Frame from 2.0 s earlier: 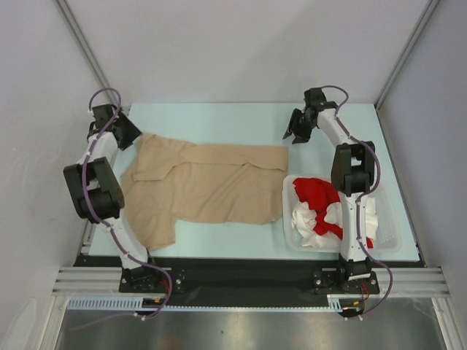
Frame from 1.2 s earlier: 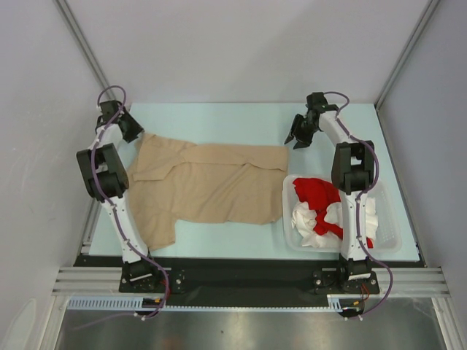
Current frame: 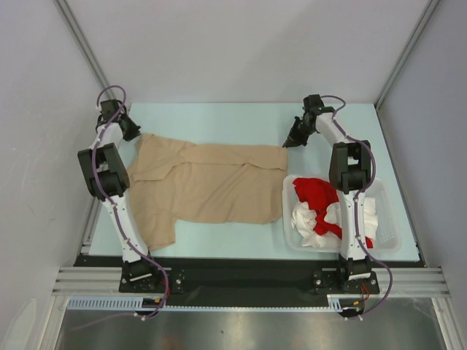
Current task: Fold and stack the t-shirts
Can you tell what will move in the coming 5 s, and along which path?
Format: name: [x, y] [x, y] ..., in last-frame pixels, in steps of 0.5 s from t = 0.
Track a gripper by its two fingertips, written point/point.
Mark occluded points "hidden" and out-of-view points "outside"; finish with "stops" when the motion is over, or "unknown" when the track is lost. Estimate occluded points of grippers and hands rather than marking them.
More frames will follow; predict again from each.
robot's left gripper: [139, 133]/[139, 133] [131, 134]/[131, 133] [127, 150]/[133, 144] [133, 175]/[141, 168] [129, 179]/[137, 172] [132, 177]/[138, 172] [139, 171]/[139, 171] [139, 159]/[139, 159] [139, 147]/[139, 147] stops
robot's right gripper: [285, 147]/[285, 147] [289, 145]/[289, 145] [292, 136]/[301, 141] [275, 144]/[286, 146] [227, 148]/[236, 151] [176, 172]/[184, 177] [169, 167]/[176, 172] [163, 171]/[171, 178] [161, 167]/[167, 175] [161, 166]/[166, 172] [165, 162]/[168, 166]

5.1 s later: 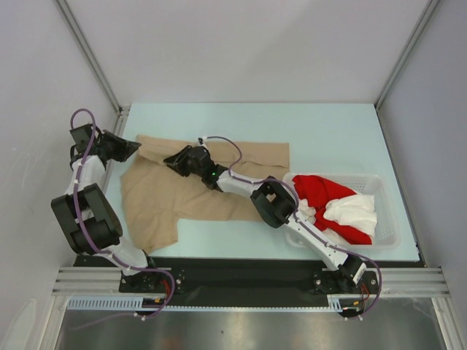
robot's left gripper: [140, 144]/[140, 144] [141, 146]/[141, 146] [141, 146]/[141, 146] [140, 152]/[140, 152] [138, 165]/[138, 165] [126, 177]/[134, 165] [129, 145]/[136, 137] [131, 138]/[136, 132] [138, 146]/[143, 139] [139, 141]/[140, 141] [137, 139]/[137, 139]
robot's right gripper: [165, 162]/[168, 165] [166, 159]/[170, 163] [170, 162]/[170, 162] [176, 164]/[176, 164] [183, 180]/[183, 180] [188, 171]/[192, 174] [257, 132]/[264, 135] [274, 142]/[281, 145] [276, 143]/[283, 146] [280, 145]/[292, 149] [285, 142]/[286, 142]

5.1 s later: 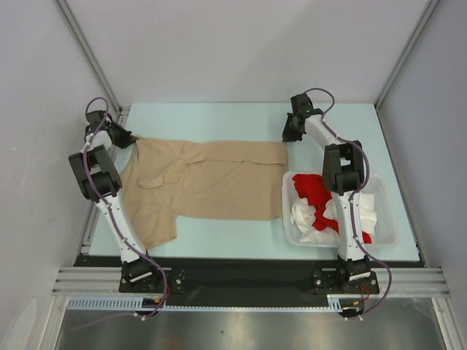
tan t-shirt: [198, 183] [197, 171] [198, 166] stops
white basket of red and white shirts: [341, 209] [341, 209] [341, 209] [341, 209] [348, 211] [363, 214] [378, 218] stops
robot's left gripper: [137, 139]/[137, 139] [133, 130]/[133, 130] [131, 135]/[134, 125] [125, 148]/[139, 135] [133, 183]/[149, 172] [139, 212]/[152, 201] [139, 225]/[143, 216] [141, 229]/[143, 223] [141, 237]/[144, 230] [138, 239]/[142, 230] [145, 237]/[146, 233]
robot's right gripper: [284, 141]/[284, 141] [283, 125]/[283, 125] [283, 116]/[292, 121] [286, 125]/[299, 130] [256, 177]/[269, 177] [288, 191]/[298, 193] [281, 193]/[293, 195] [271, 195]/[283, 197] [268, 194]/[280, 197] stops

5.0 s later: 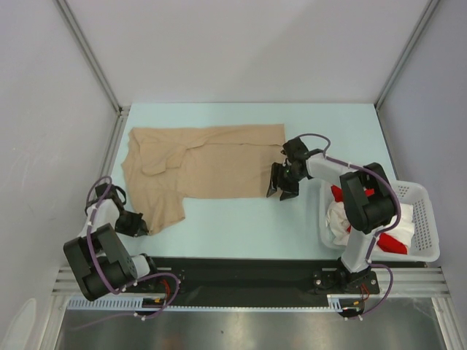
tan t-shirt: [198, 166] [200, 166] [200, 166] [200, 166] [201, 166] [203, 165] [205, 157] [206, 152] stops
robot's left gripper: [146, 234]/[146, 233] [143, 230]/[143, 230] [140, 223]/[140, 223] [138, 222]/[138, 222] [134, 213]/[134, 213] [129, 192]/[129, 192] [134, 150]/[134, 150] [135, 123]/[135, 123] [140, 118]/[140, 118] [143, 117]/[143, 117] [146, 115]/[146, 115]
robot's right gripper: [268, 195]/[280, 198] [279, 189]/[293, 194] [286, 188]/[298, 192] [285, 190]/[295, 194] [289, 194]/[289, 194] [288, 193]/[288, 193] [283, 168]/[283, 168] [282, 155]/[282, 155] stops

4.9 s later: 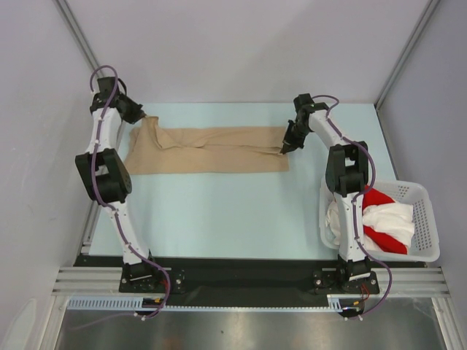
robot's left gripper: [145, 114]/[145, 114] [148, 115]/[148, 115] [147, 113]/[147, 113] [149, 116]/[149, 116] [149, 116]/[149, 116] [146, 124]/[146, 124] [138, 132]/[138, 132] [129, 142]/[140, 132] [128, 176]/[136, 165] [129, 184]/[136, 172] [129, 178]/[135, 166]
robot's right gripper: [283, 153]/[283, 153] [284, 149]/[284, 149] [284, 150]/[284, 150] [285, 146]/[288, 148] [286, 140]/[296, 146] [259, 146]/[269, 151] [190, 130]/[201, 140] [182, 145]/[195, 153] [219, 152]/[234, 159] [266, 165]/[278, 176] [275, 160]/[284, 173]

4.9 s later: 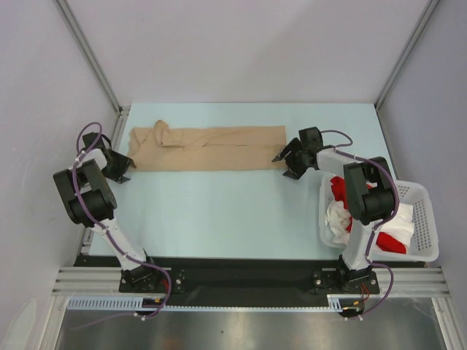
tan t-shirt: [206, 148] [206, 148] [206, 148] [205, 149] [212, 162] [217, 168] stops
robot's left gripper: [129, 179]/[134, 168] [132, 181]/[137, 168] [130, 175]/[135, 161] [132, 174]/[133, 172] [139, 193]/[139, 193] [125, 192]/[132, 178] [149, 133]/[157, 128] [155, 137]/[163, 135] [158, 144]/[162, 142] stops
robot's right gripper: [274, 161]/[284, 173] [274, 160]/[281, 170] [274, 159]/[280, 167] [278, 164]/[278, 164] [291, 170]/[291, 170] [277, 157]/[296, 166] [211, 144]/[222, 153] [190, 153]/[201, 162] [180, 161]/[189, 173] [174, 164]/[181, 176] [176, 163]/[178, 170]

